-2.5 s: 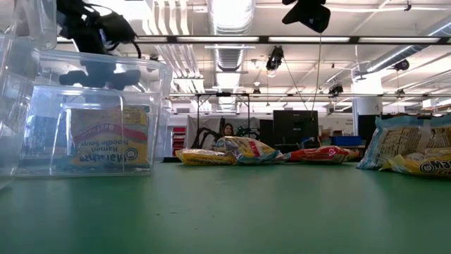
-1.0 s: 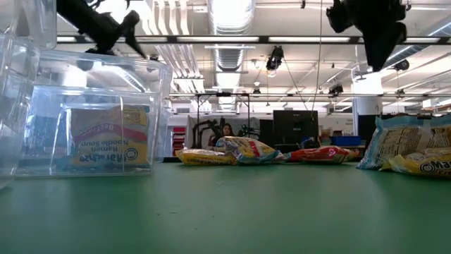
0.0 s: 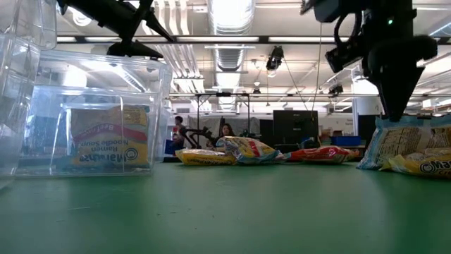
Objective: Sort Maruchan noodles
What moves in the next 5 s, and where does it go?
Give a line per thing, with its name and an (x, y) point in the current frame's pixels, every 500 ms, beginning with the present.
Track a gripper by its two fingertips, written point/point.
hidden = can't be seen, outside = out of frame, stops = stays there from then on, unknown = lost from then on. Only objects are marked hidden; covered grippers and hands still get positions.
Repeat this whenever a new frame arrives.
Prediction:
blue beef ramen packet: (416, 143) (415, 150) (414, 152) (414, 152) (414, 152) (414, 152) (396, 153) (367, 155) (356, 156) (343, 156) (312, 156)
robot's left gripper: (164, 56)/(173, 41) (166, 54)/(174, 40) (168, 50)/(176, 34) (169, 49)/(176, 33) (175, 37)/(180, 17) (194, 32)/(199, 10) (205, 37)/(210, 14) (213, 46)/(218, 22) (221, 57)/(228, 33) (232, 54)/(238, 30) (231, 57)/(240, 34)
robot's right gripper: (397, 121)/(393, 119) (398, 143)/(391, 135) (399, 143)/(396, 139) (349, 131)/(349, 131) (372, 91)/(372, 91) (428, 115)/(428, 115) (404, 149)/(404, 149) (327, 148)/(327, 148) (368, 132)/(368, 132) (358, 150)/(358, 150) (312, 149)/(312, 149)

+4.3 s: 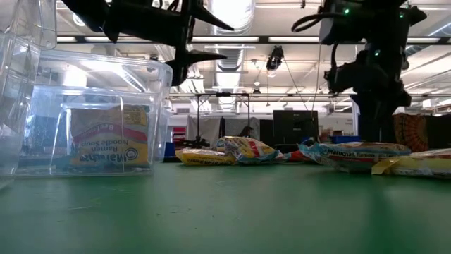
blue beef ramen packet: (356, 156) (317, 156) (303, 157) (303, 157) (303, 157) (301, 157) (296, 155) (295, 149) (294, 145) (296, 144) (281, 124)
blue beef ramen packet: (109, 138) (109, 138) (109, 138) (109, 138) (107, 138) (107, 136) (110, 137) (118, 138) stops
robot's left gripper: (228, 56)/(234, 32) (232, 51)/(241, 28) (239, 77)/(251, 55) (277, 95)/(293, 71) (250, 146)/(269, 128) (251, 159)/(268, 143) (252, 157)/(269, 141) (263, 157)/(282, 144) (271, 152)/(287, 139) (279, 141)/(283, 138) (283, 128)/(283, 128)
robot's right gripper: (368, 141)/(368, 141) (325, 153)/(325, 153) (312, 123)/(312, 123) (328, 138)/(328, 138) (340, 157)/(340, 157) (330, 156)/(330, 156) (326, 158)/(326, 158) (322, 180)/(322, 180) (322, 182)/(322, 182) (318, 174)/(318, 174) (327, 162)/(327, 162)

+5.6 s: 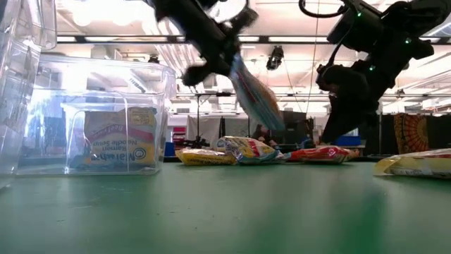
blue beef ramen packet: (256, 94) (189, 44) (113, 47) (116, 70) (118, 95) (114, 126) (113, 132) stops
yellow chicken ramen packet: (427, 164) (427, 164) (427, 164) (427, 164) (427, 164) (427, 164) (427, 164) (427, 164) (423, 164) (401, 161) (380, 159)
robot's left gripper: (249, 84)/(250, 84) (190, 35)/(190, 35) (117, 36)/(117, 36) (108, 54)/(108, 54) (123, 79)/(122, 78) (134, 80)/(132, 77) (183, 34)/(186, 25) (197, 15)/(200, 5) (207, 5)/outside outside (236, 6)/outside
robot's right gripper: (324, 141)/(324, 141) (328, 150)/(328, 150) (328, 150)/(328, 150) (328, 150)/(328, 150) (328, 150)/(328, 150) (325, 142)/(325, 142) (387, 99)/(387, 99) outside outside (448, 153)/(448, 153) (371, 139)/(371, 139)

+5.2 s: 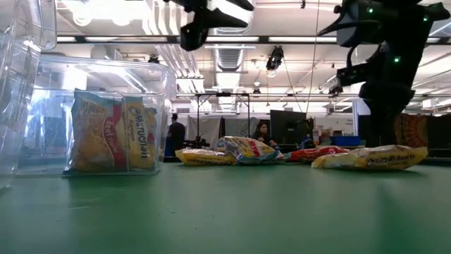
yellow chicken ramen packet: (371, 158) (371, 158) (371, 158) (367, 158) (362, 159) (355, 159) (348, 159) (343, 159) (338, 159) stops
robot's left gripper: (248, 24)/(253, 10) (268, 65)/(275, 53) (270, 73)/(277, 62) (276, 84)/(283, 74) (278, 81)/(284, 70) (274, 83)/(281, 73) (297, 83)/(303, 71) (289, 117)/(296, 107) (283, 132)/(291, 122) (287, 155)/(296, 146) (298, 149)/(307, 138)
robot's right gripper: (375, 140)/(375, 140) (362, 151)/(362, 151) (369, 138)/(369, 138) (379, 146)/(379, 146) (369, 155)/(369, 155) (379, 131)/(379, 131) (387, 149)/(387, 149) (351, 145)/(351, 145) (354, 131)/(354, 131) (360, 139)/(361, 139) (362, 145)/(362, 145)

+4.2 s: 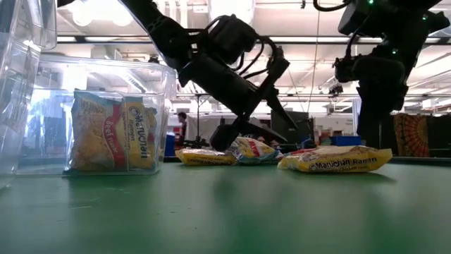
yellow chicken ramen packet: (336, 159) (337, 159) (336, 159) (331, 159) (326, 159) (326, 158) (327, 159) (327, 159) (327, 158) (328, 157) (331, 154)
robot's left gripper: (288, 141)/(296, 131) (286, 160)/(296, 150) (304, 143)/(312, 131) (291, 155)/(300, 145) (271, 173)/(282, 166) (274, 191)/(283, 184) (275, 193)/(283, 187) stops
robot's right gripper: (362, 134)/(362, 134) (359, 140)/(359, 140) (365, 151)/(365, 151) (359, 151)/(359, 151) (344, 136)/(344, 136) (350, 124)/(350, 124) (349, 129)/(353, 135) (338, 135)/(346, 144) (329, 145)/(339, 156) (324, 145)/(332, 159) (320, 144)/(328, 160)

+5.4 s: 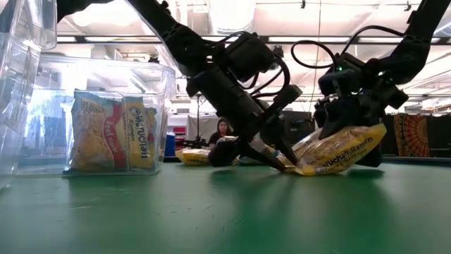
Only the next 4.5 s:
yellow chicken ramen packet: (335, 150) (329, 146) (328, 126) (298, 85) (289, 64) (284, 36) (280, 15) (279, 6) (277, 1) (280, 1)
robot's left gripper: (284, 179)/(293, 174) (287, 138)/(294, 132) (284, 46)/(290, 37) (240, 25)/(244, 17) outside outside outside outside outside outside
robot's right gripper: (323, 141)/(327, 151) (323, 134)/(326, 145) (332, 122)/(333, 134) (294, 70)/(291, 82) (288, 51)/(285, 60) (282, 18)/(278, 26) (278, 3)/(272, 9) outside outside outside

